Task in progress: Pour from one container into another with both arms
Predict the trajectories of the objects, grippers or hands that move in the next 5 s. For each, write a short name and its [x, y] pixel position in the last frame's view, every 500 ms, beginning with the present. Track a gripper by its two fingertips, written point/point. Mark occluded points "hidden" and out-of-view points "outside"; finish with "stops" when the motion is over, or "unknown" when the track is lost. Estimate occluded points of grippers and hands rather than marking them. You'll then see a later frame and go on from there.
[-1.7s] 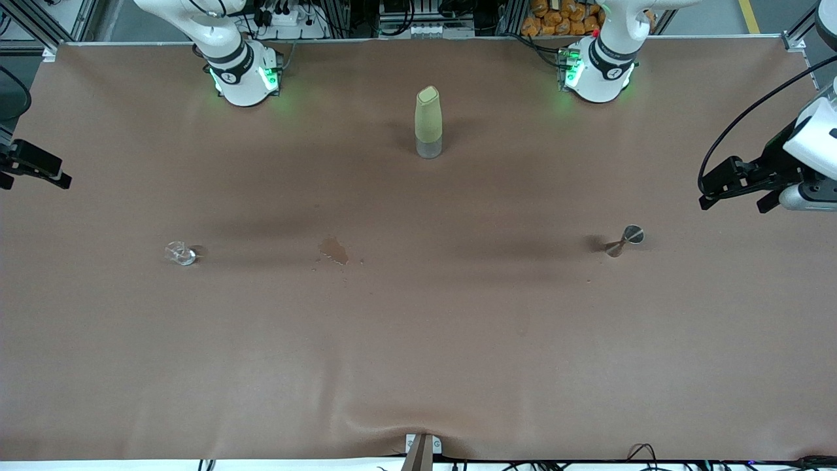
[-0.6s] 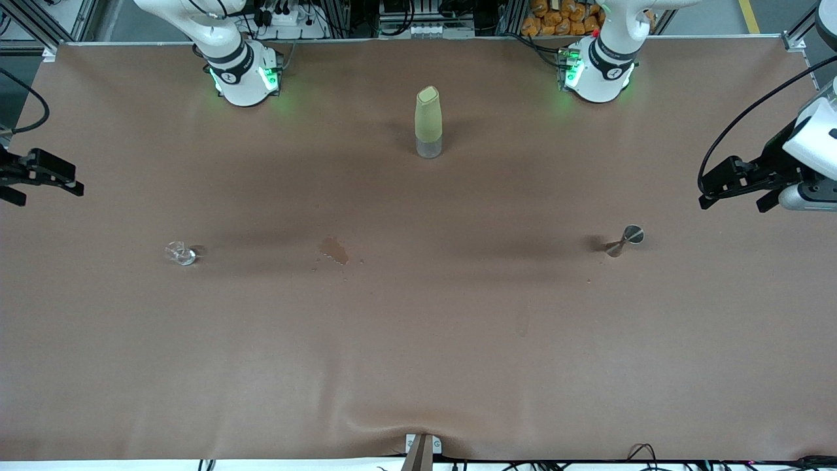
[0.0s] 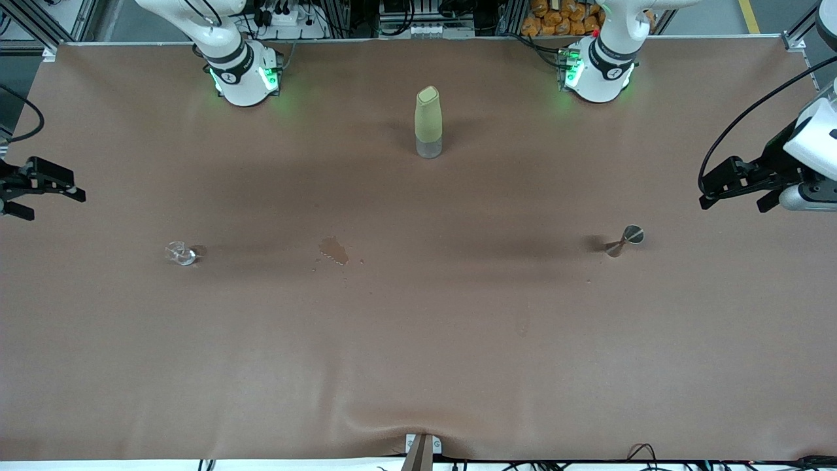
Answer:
robot's left gripper: [705, 206]/[757, 208] [706, 206]/[758, 208] [707, 206]/[760, 208] [706, 207]/[759, 209] [707, 207]/[760, 209] [717, 203]/[763, 220] [719, 203]/[741, 236] [695, 215]/[702, 250] [674, 221]/[676, 256] [667, 228]/[669, 264] [654, 233]/[656, 269]
robot's right gripper: [35, 215]/[83, 198] [32, 232]/[68, 204] [44, 252]/[70, 216] [60, 263]/[80, 224] [81, 262]/[95, 223] [116, 259]/[124, 221] [133, 260]/[139, 224] [148, 264]/[155, 230] [162, 267]/[169, 234] [169, 271]/[177, 238] [174, 273]/[181, 243]

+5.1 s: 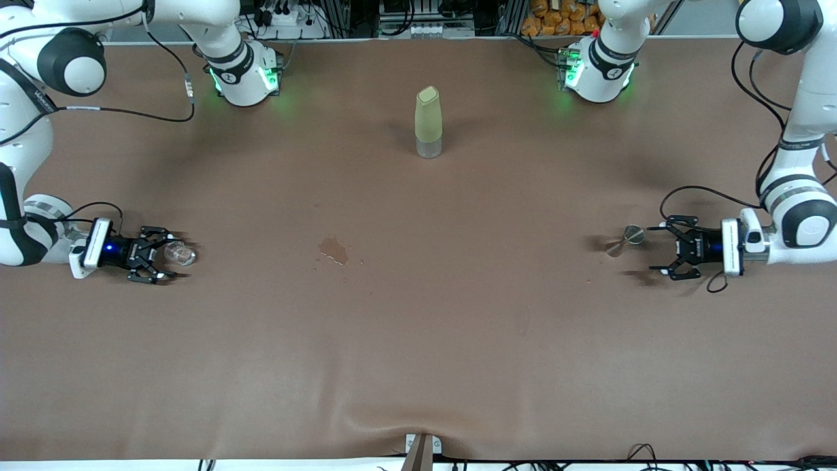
small clear glass: [182, 254] [182, 254] [182, 254] [182, 256] [181, 257] [175, 259] [165, 261] [154, 262] [142, 261] [137, 259] [177, 261]
metal jigger: [625, 241] [625, 241] [625, 241] [625, 241] [625, 241] [625, 242] [626, 246] [619, 255] [563, 269] [464, 267] [390, 245]
robot's left gripper: [648, 231]/[650, 267] [637, 227]/[638, 260] [627, 228]/[628, 255] [625, 229]/[625, 254] [622, 232]/[623, 255] [619, 234]/[620, 254] [619, 242]/[619, 249] [618, 251]/[619, 258] [559, 271]/[560, 280] [449, 270]/[450, 278] [385, 242]/[387, 250]
robot's right gripper: [174, 273]/[182, 244] [175, 272]/[182, 244] [176, 271]/[183, 246] [177, 270]/[183, 247] [179, 267]/[184, 250] [175, 268]/[179, 251] [166, 269]/[169, 250] [152, 270]/[155, 250] [139, 271]/[142, 250] [140, 268]/[142, 245] [183, 275]/[183, 251]

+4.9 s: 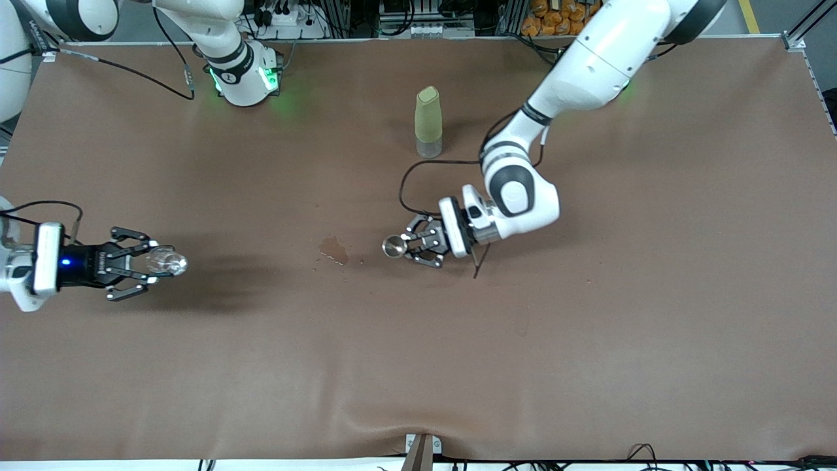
small clear glass: [169, 263] [210, 252] [250, 241] [294, 221] [326, 208] [330, 201] [335, 187] stops
metal jigger: [395, 247] [370, 235] [345, 222] [343, 227] stops
robot's left gripper: [393, 248]/[395, 256] [358, 225]/[360, 233] [346, 222]/[348, 229] [345, 228]/[347, 236] stops
robot's right gripper: [173, 274]/[174, 250] [213, 269]/[214, 245] [257, 253]/[259, 230] [301, 229]/[305, 206] [332, 222]/[337, 199] [335, 211]/[340, 189] [342, 199]/[346, 177] stops

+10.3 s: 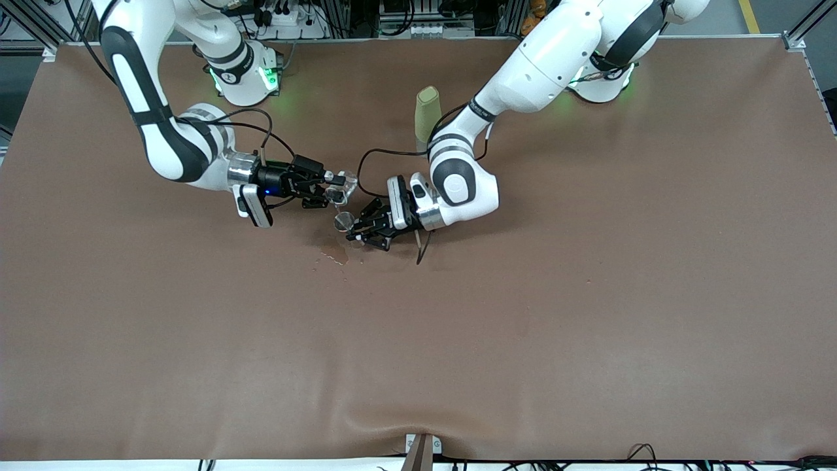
small clear glass: [340, 188] [339, 190] [339, 191] [339, 191] [339, 190] [340, 189] [340, 188] [340, 188] [340, 189] [340, 190] [299, 196]
robot's right gripper: [349, 197]/[347, 182] [348, 198]/[346, 183] [347, 199]/[344, 186] [347, 198]/[344, 187] [348, 197]/[344, 187] [349, 196]/[345, 187] [350, 194]/[345, 187] [350, 194]/[345, 187] [350, 194]/[345, 187] [350, 196]/[345, 188] [309, 203]/[304, 190]

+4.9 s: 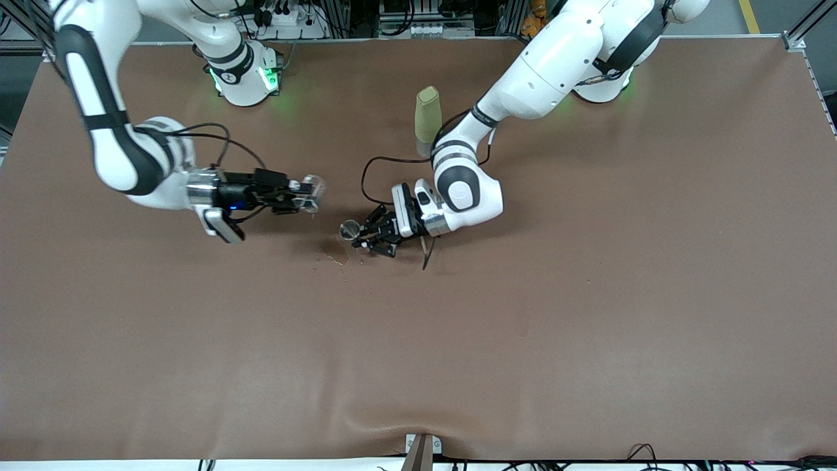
small clear glass: [309, 194] [264, 207] [203, 233] [191, 243] [186, 250] [186, 253] stops
metal jigger: [353, 235] [376, 256] [421, 261] [499, 262] [565, 257] [607, 245] [643, 235] [648, 232] stops
robot's left gripper: [350, 237]/[351, 244] [375, 261]/[376, 268] [415, 265]/[415, 273] [487, 264]/[487, 273] [565, 260]/[565, 268] [623, 249]/[624, 257] [635, 237]/[637, 244] [639, 234]/[641, 241] [643, 233]/[645, 240] stops
robot's right gripper: [322, 201]/[317, 190] [270, 218]/[267, 200] [213, 242]/[213, 221] [182, 250]/[185, 229] [188, 263]/[190, 244] [191, 266]/[193, 248] [187, 266]/[189, 247] [190, 263]/[192, 245] [188, 266]/[191, 243] [179, 271]/[183, 241] [162, 270]/[165, 239]

